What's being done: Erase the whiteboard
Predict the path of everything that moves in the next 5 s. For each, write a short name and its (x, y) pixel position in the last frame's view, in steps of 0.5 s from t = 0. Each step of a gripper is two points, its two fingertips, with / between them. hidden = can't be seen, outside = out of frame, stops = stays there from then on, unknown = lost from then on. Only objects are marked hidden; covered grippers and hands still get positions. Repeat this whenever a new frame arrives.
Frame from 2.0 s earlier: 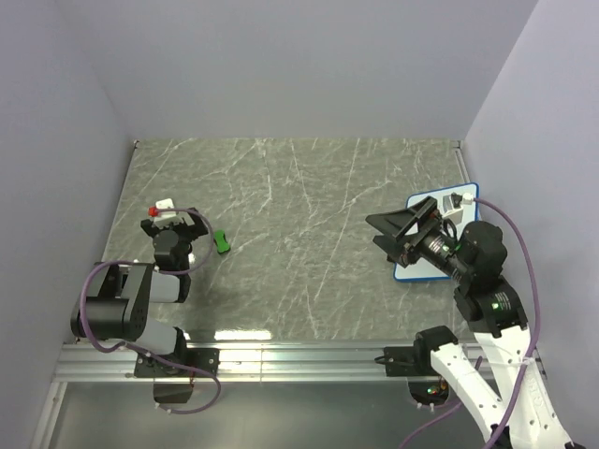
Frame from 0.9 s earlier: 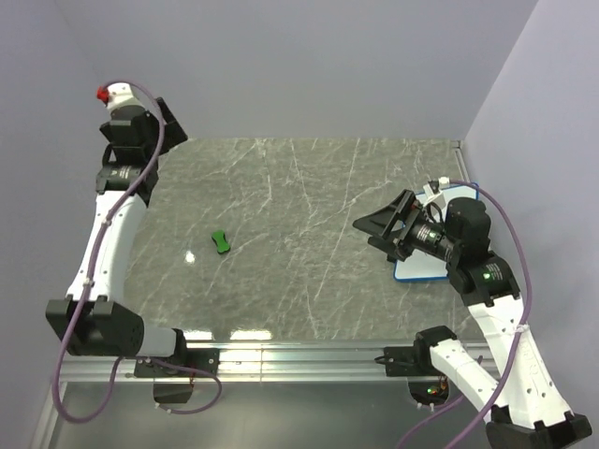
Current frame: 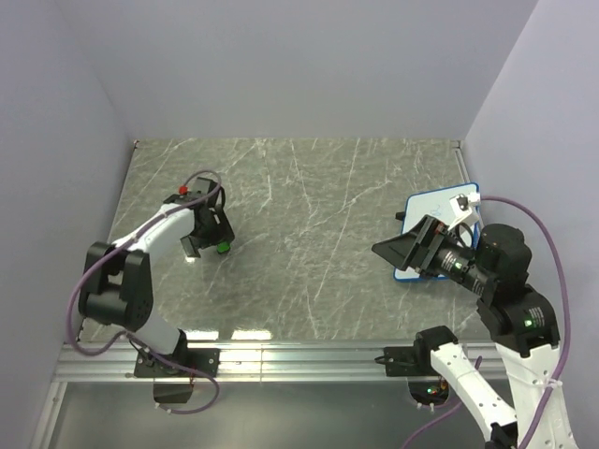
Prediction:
green eraser: (222, 241) (222, 241) (222, 241) (226, 228) (228, 227) (227, 233) (224, 235) (224, 237) (225, 224) (244, 208) (291, 207)
blue-framed whiteboard: (437, 234) (437, 234) (437, 234) (437, 234) (437, 234) (435, 229) (421, 217) (388, 206) (332, 204) (317, 206) (314, 204)
robot's left gripper: (200, 255)/(227, 244) (212, 249)/(232, 240) (222, 241)/(223, 241) (230, 214)/(231, 214) (229, 229)/(230, 229) (229, 234)/(230, 234) (225, 233)/(226, 232) (225, 236)/(226, 235) (225, 226)/(226, 226) (246, 208)/(247, 208) (296, 209)/(296, 210)
robot's right gripper: (374, 244)/(393, 251) (374, 234)/(398, 241) (407, 215)/(438, 228) (436, 196)/(461, 223) (470, 200)/(491, 229) (457, 224)/(473, 251) (457, 217)/(457, 217) (411, 201)/(411, 201) (333, 196)/(333, 196) (327, 201)/(342, 208) (337, 201)/(337, 201)

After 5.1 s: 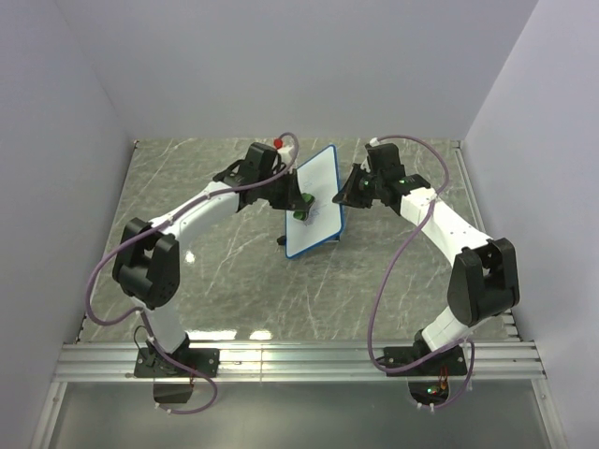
green eraser: (304, 207) (323, 212) (306, 211) (301, 222) (313, 232) (315, 222) (323, 205) (301, 209) (286, 211) (322, 190) (302, 186)
robot's left gripper: (305, 208)/(306, 208) (324, 214)/(325, 214) (309, 214)/(309, 214) (298, 219)/(299, 219) (317, 236)/(318, 236) (295, 229)/(296, 229) (322, 207)/(323, 207) (299, 208)/(300, 208) (290, 214)/(291, 213) (325, 190)/(326, 190) (293, 194)/(293, 194)

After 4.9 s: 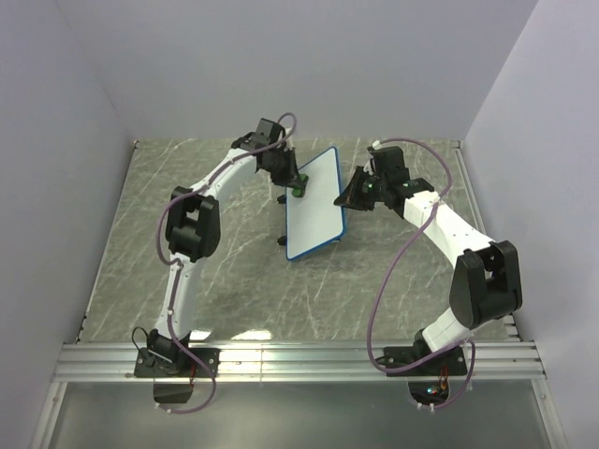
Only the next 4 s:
green eraser: (299, 185) (307, 189) (299, 191) (283, 184) (232, 194) (212, 227) (219, 225) stops
robot's left gripper: (303, 188)/(303, 188) (298, 195)/(298, 195) (311, 190)/(312, 190) (290, 195)/(290, 194) (222, 168)/(223, 168) (204, 232)/(219, 226) (190, 224)/(219, 212) (196, 194)/(226, 180) (181, 192)/(212, 177)
robot's right gripper: (337, 203)/(337, 203) (337, 204)/(337, 204) (335, 204)/(335, 204) (335, 204)/(335, 204) (332, 203)/(335, 204) (326, 199)/(348, 207) (372, 189)/(401, 199) (397, 222)/(424, 234) (423, 248)/(446, 258)

